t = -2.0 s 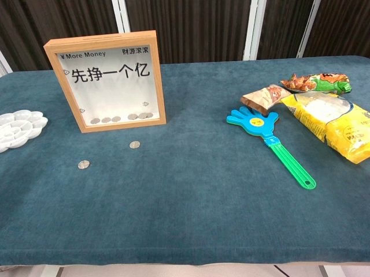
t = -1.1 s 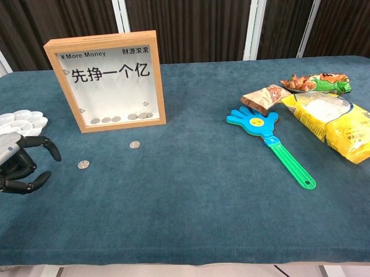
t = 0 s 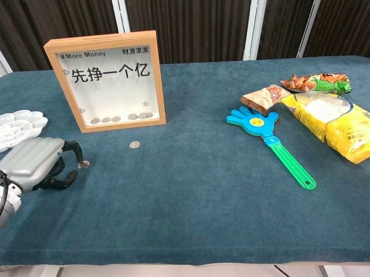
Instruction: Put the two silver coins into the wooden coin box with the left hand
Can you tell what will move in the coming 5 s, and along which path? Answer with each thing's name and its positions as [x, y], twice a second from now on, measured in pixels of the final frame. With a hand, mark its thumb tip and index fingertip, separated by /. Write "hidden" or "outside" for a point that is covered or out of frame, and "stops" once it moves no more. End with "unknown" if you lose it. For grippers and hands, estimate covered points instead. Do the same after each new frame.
silver coin: [84, 164] [84, 165] [85, 164] [83, 163] [78, 164] [76, 164] [77, 160] [76, 156] [63, 107] [55, 42] [75, 17]
left hand: [76, 172]/[81, 162] [76, 170]/[82, 162] [80, 170]/[86, 162] [80, 168]/[85, 162] [77, 166]/[80, 161] [76, 166]/[79, 159] [76, 162]/[77, 158] [75, 158]/[76, 154] [62, 108]/[62, 103] [55, 43]/[53, 37] [74, 20]/[73, 13]

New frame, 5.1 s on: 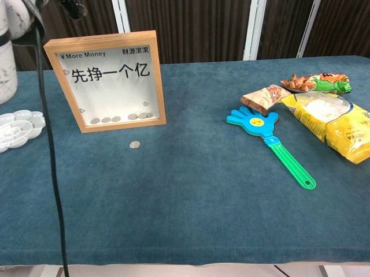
silver coin: [80, 10] [93, 20] [105, 28] [114, 54] [129, 113] [130, 117] stops
left hand: [79, 14]/[78, 7] [91, 24]/[91, 16] [103, 33]/[104, 25] [107, 38]/[107, 30] [112, 35]/[113, 26] [118, 55]/[124, 43] [112, 120]/[122, 101] [121, 151]/[128, 137] [129, 153]/[135, 140] [134, 153]/[139, 141] [133, 151]/[138, 143]

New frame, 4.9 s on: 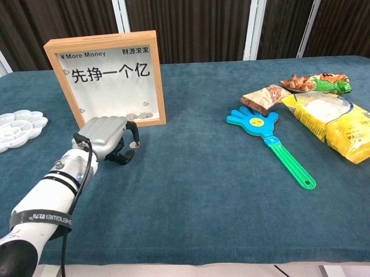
left hand: [132, 152]/[138, 144] [134, 151]/[138, 143] [133, 152]/[138, 142] [132, 151]/[138, 143] [132, 151]/[137, 143] [131, 149]/[135, 143] [131, 149]/[134, 143] [130, 149]/[135, 143] [129, 147]/[131, 143] [128, 146]/[131, 142] [128, 142]/[130, 138]

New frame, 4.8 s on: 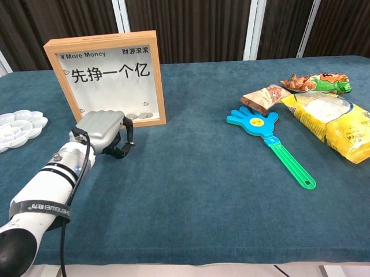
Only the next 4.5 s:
silver coin: [130, 143] [131, 136] [123, 66] hidden [91, 6] [96, 22] [98, 29] [101, 32] [121, 98] [123, 117]
left hand: [128, 145]/[130, 141] [129, 138]/[131, 133] [120, 68]/[121, 61] outside [88, 6]/[89, 1] [93, 24]/[93, 17] [95, 30]/[96, 24] [98, 35]/[98, 28] [100, 35]/[101, 26] [83, 25]/[88, 15]

